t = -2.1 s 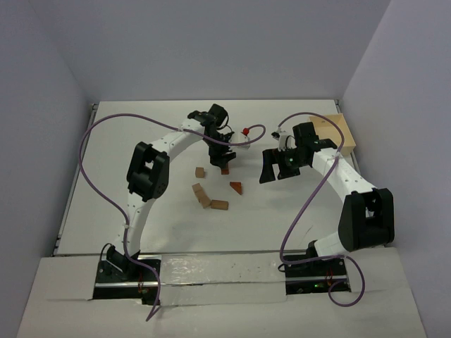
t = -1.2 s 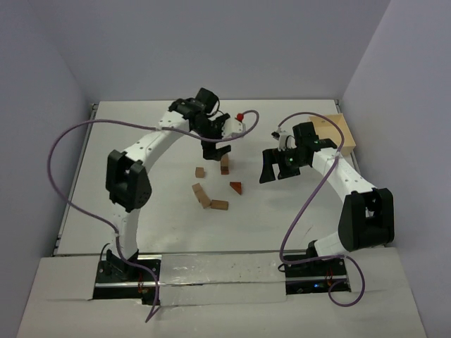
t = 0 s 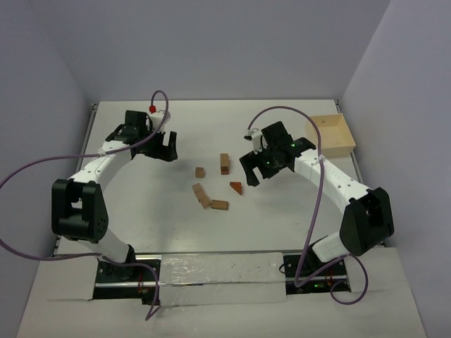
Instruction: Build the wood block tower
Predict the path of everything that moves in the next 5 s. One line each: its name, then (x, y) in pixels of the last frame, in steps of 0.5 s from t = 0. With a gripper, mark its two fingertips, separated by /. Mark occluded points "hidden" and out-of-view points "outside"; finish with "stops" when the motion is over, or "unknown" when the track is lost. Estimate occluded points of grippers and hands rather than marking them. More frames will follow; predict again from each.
small wooden cube: (200, 173) (200, 173) (200, 173) (199, 172) (197, 172) (195, 171) (198, 163) hidden hidden hidden hidden
left gripper: (175, 158)/(173, 133) (193, 158)/(193, 132) (202, 168)/(209, 153) (198, 169)/(207, 166) (194, 168)/(205, 167) (188, 171)/(200, 169) (193, 163)/(203, 163) (205, 142)/(214, 141) (216, 153)/(225, 148) (220, 157)/(229, 151) (221, 157)/(230, 151)
right gripper: (251, 185)/(266, 177) (251, 185)/(266, 177) (252, 188)/(268, 180) (252, 188)/(268, 180) (252, 188)/(268, 180) (253, 189)/(268, 182) (253, 189)/(268, 182) (253, 189)/(268, 182) (256, 187)/(273, 180) (259, 187)/(276, 180) (261, 187)/(277, 180)

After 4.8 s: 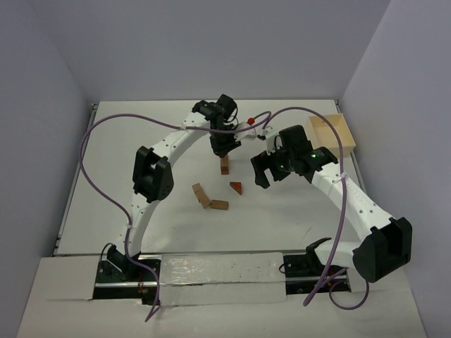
left gripper: (221, 157)/(230, 151) (222, 158)/(231, 151) (222, 160)/(231, 153) (222, 160)/(231, 154) (222, 160)/(231, 154) (222, 160)/(232, 154) (223, 160)/(233, 154) (223, 163)/(240, 157) (214, 158)/(238, 148) (176, 147)/(190, 123) (138, 142)/(124, 116)
right gripper: (261, 187)/(277, 180) (261, 187)/(277, 180) (261, 189)/(278, 182) (261, 189)/(278, 182) (261, 189)/(278, 182) (261, 189)/(278, 182) (261, 189)/(278, 182) (261, 189)/(278, 182) (261, 186)/(278, 179) (253, 189)/(269, 182) (215, 198)/(226, 193)

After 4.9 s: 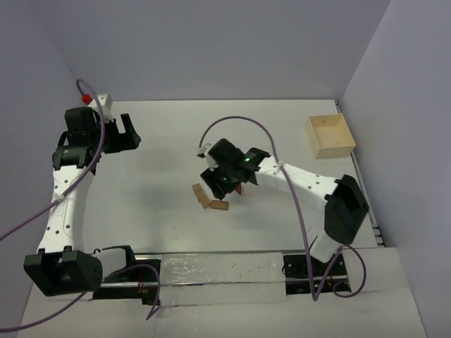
right gripper: (216, 197)/(227, 193) (203, 204)/(220, 193) (196, 208)/(217, 193) (201, 205)/(219, 193) (203, 204)/(220, 195) (204, 206)/(219, 201) (204, 207)/(219, 202) (206, 193)/(221, 189) (211, 176)/(227, 174) (216, 170)/(232, 169) (217, 170)/(233, 169)

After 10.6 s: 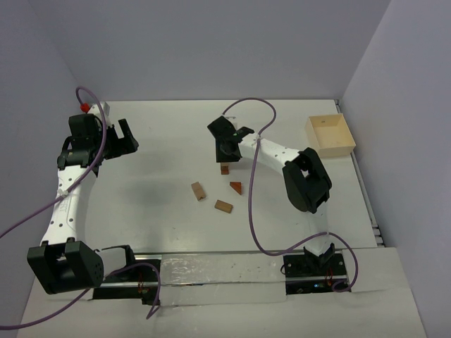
left gripper: (137, 146)/(122, 120) (137, 146)/(122, 120) (137, 146)/(122, 120) (137, 146)/(122, 120) (139, 146)/(124, 121) (149, 149)/(130, 127) (172, 169)/(162, 145) (194, 185)/(196, 160) (201, 193)/(209, 170) (201, 197)/(211, 175) (201, 200)/(211, 179)
right gripper: (218, 162)/(234, 161) (217, 162)/(234, 162) (214, 163)/(236, 162) (209, 166)/(239, 164) (219, 168)/(239, 163) (212, 188)/(227, 176) (231, 187)/(247, 175) (255, 178)/(274, 170) stops

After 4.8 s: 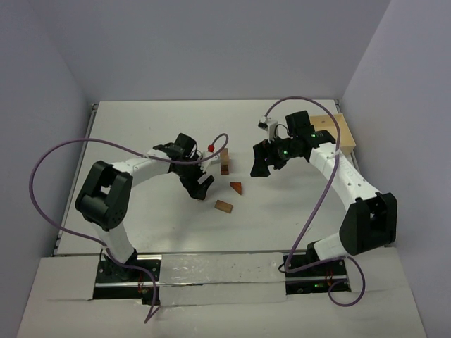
notched wooden block: (198, 192) (198, 192) (198, 192) (198, 191) (199, 191) (201, 179) (202, 165) (209, 152) (217, 143) (223, 149) (223, 151)
left gripper: (202, 199)/(212, 177) (200, 201)/(210, 181) (199, 202)/(208, 184) (197, 201)/(207, 185) (195, 199)/(206, 184) (196, 186)/(206, 173) (197, 173)/(206, 160) (203, 158)/(212, 145) (212, 148)/(222, 135) (220, 154)/(230, 139) (221, 156)/(230, 141)

